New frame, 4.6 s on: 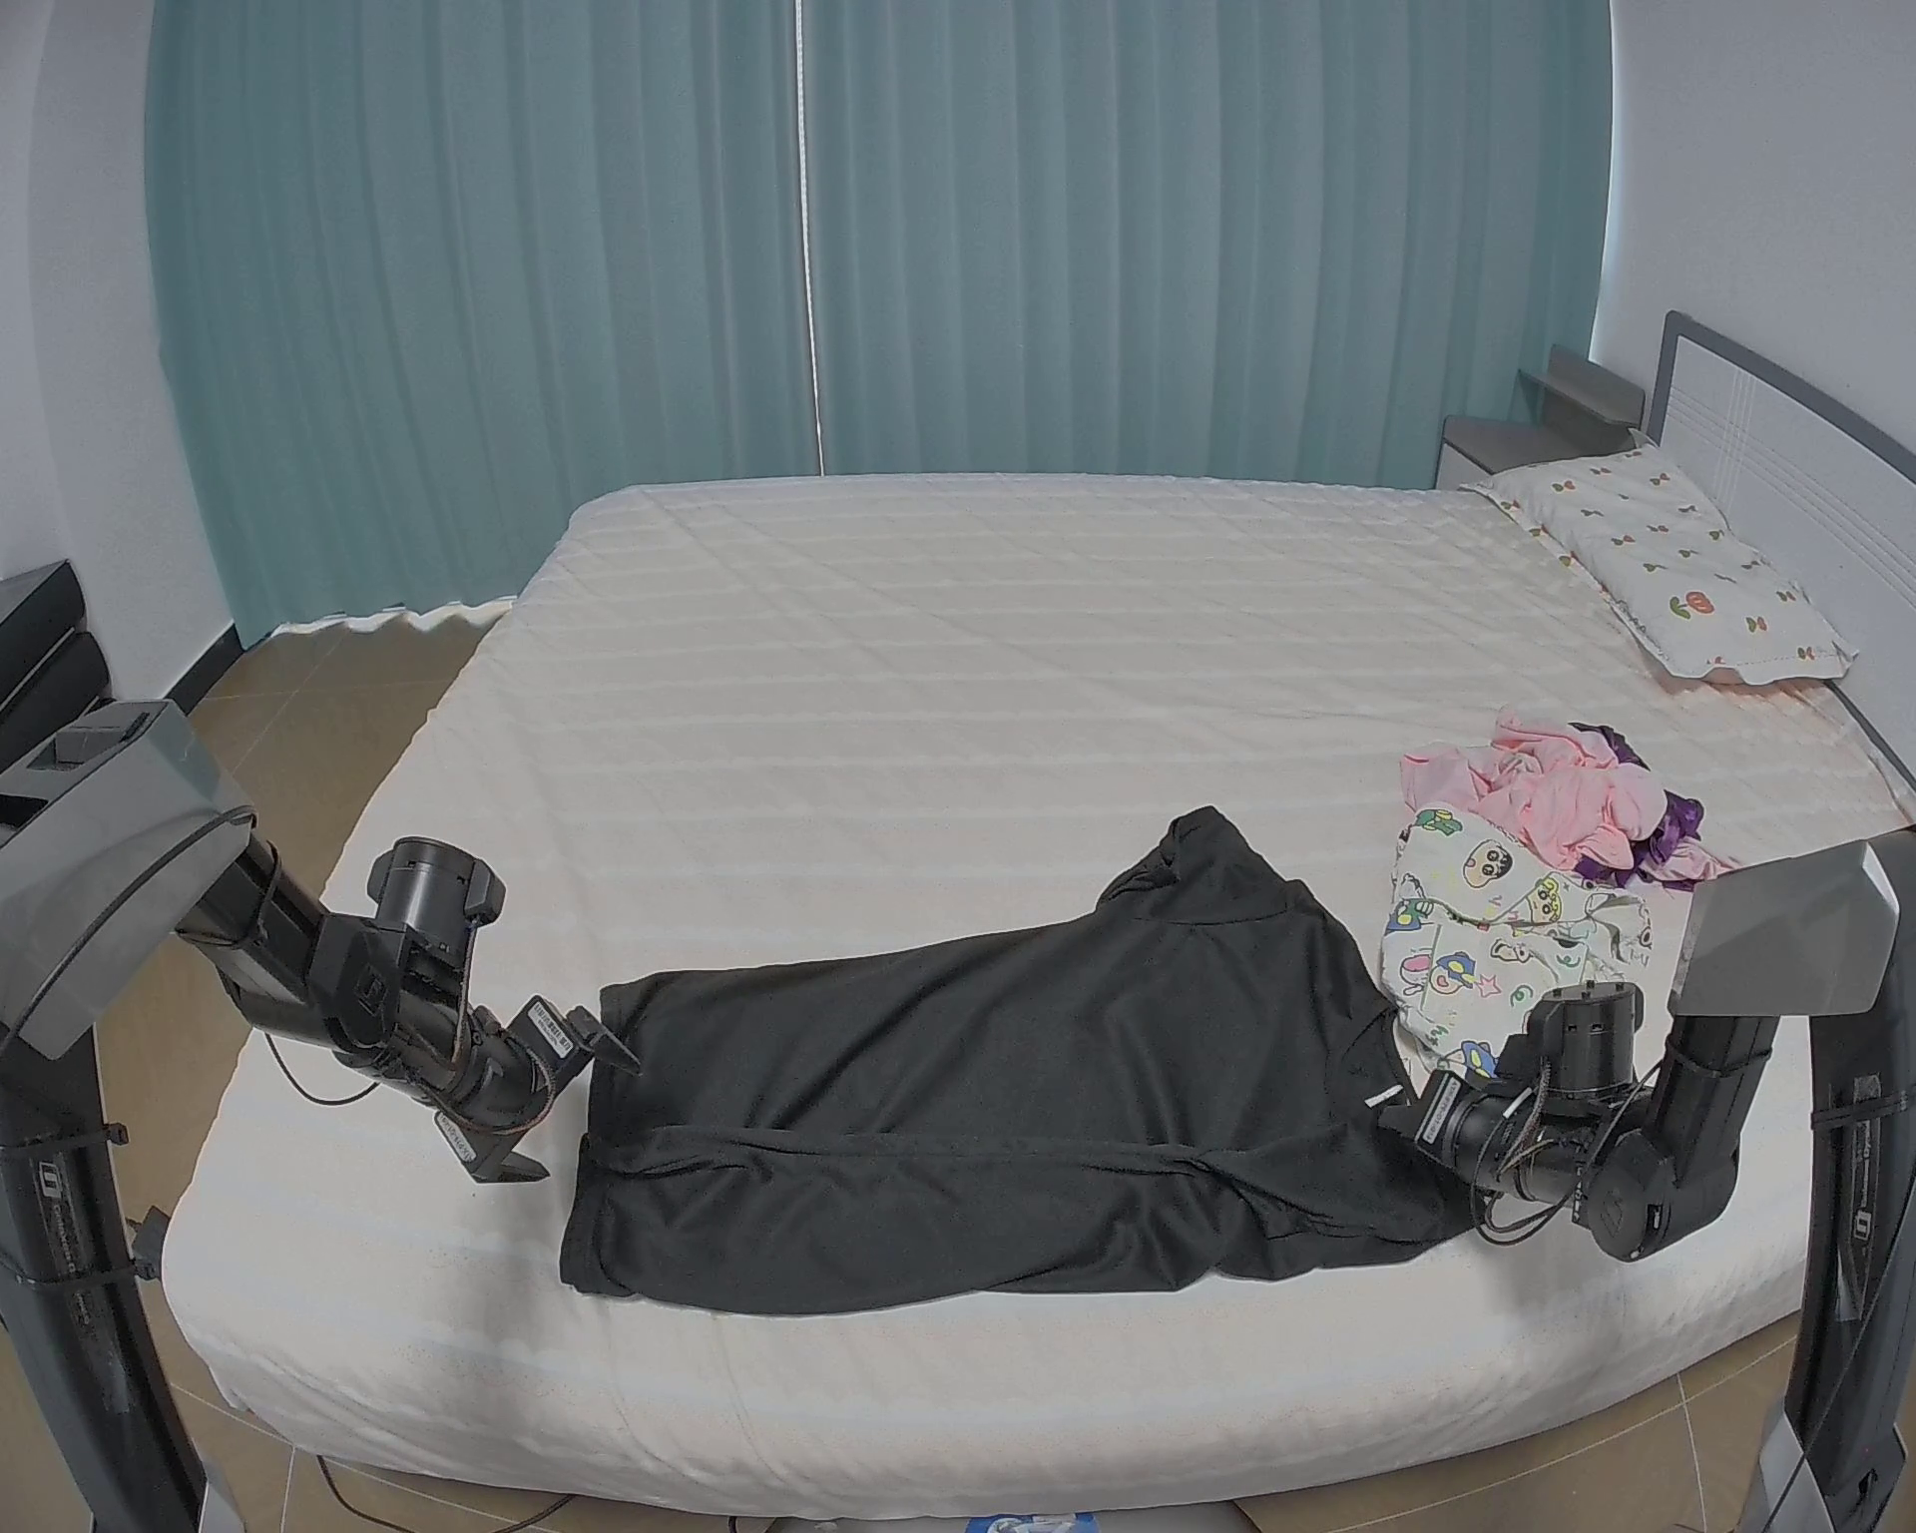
robot's left gripper: (547, 1167)/(634, 1068) (547, 1167)/(634, 1069) (536, 1207)/(637, 1129) (549, 1215)/(662, 1164) (584, 1232)/(591, 1230) (555, 1256)/(561, 1255) (504, 1230)/(620, 1185) (557, 1170)/(663, 1103) (600, 1140)/(614, 1131) (589, 1126)/(594, 1121) (574, 1118)/(579, 1114)
robot's right gripper: (1392, 1104)/(1396, 1107) (1404, 1078)/(1422, 1092) (1392, 1061)/(1464, 1117) (1396, 1070)/(1468, 1125) (1400, 1072)/(1473, 1127) (1403, 1073)/(1475, 1128) (1403, 1073)/(1474, 1128) (1396, 1070)/(1468, 1125) (1393, 1071)/(1466, 1125) (1396, 1059)/(1467, 1114) (1391, 1054)/(1462, 1106)

